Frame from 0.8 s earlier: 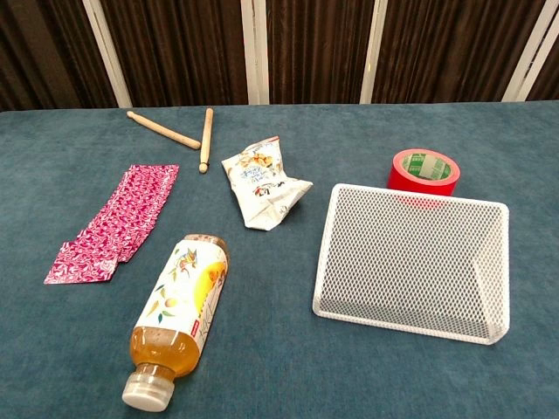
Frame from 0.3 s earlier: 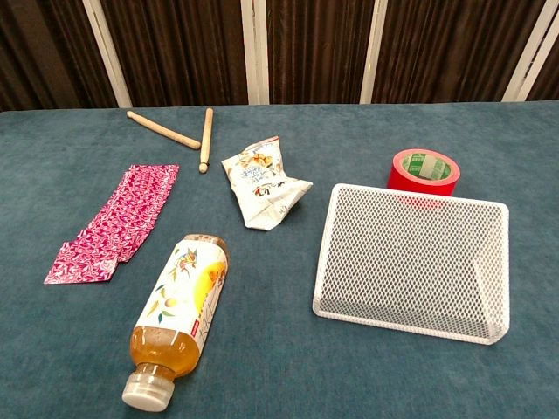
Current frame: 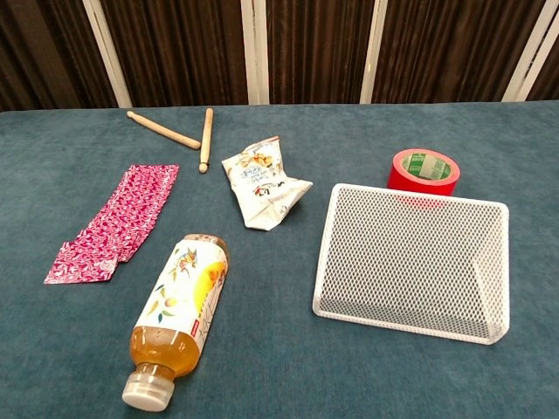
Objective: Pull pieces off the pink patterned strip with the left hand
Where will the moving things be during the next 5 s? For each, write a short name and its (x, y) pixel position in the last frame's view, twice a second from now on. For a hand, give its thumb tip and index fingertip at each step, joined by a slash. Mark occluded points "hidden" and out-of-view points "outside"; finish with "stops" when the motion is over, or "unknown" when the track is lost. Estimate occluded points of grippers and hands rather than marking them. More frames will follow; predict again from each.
pink patterned card: (85, 264) (85, 264) (85, 264) (85, 264) (85, 264) (85, 264) (86, 271) (79, 285) (63, 312) (56, 316) (56, 316)
robot hand with orange fingertip: outside outside (0, 240)/(17, 209) (7, 259)/(48, 227) (23, 277)/(78, 246) (41, 287)/(93, 260) (42, 299)/(96, 270) (31, 320)/(90, 285) (6, 351)/(74, 311) (0, 321)/(68, 286) (18, 293)/(77, 259)

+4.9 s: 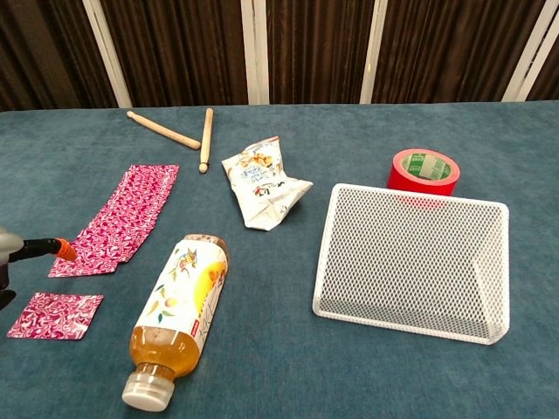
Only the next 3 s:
pink patterned card: (87, 258) (87, 258) (63, 262) (33, 267) (8, 271) stops
robot hand with orange fingertip: (14, 293)/(75, 258) (32, 291)/(87, 260) (20, 296)/(65, 264) (0, 302)/(36, 270) (0, 296)/(5, 264) (0, 249)/(10, 216) outside

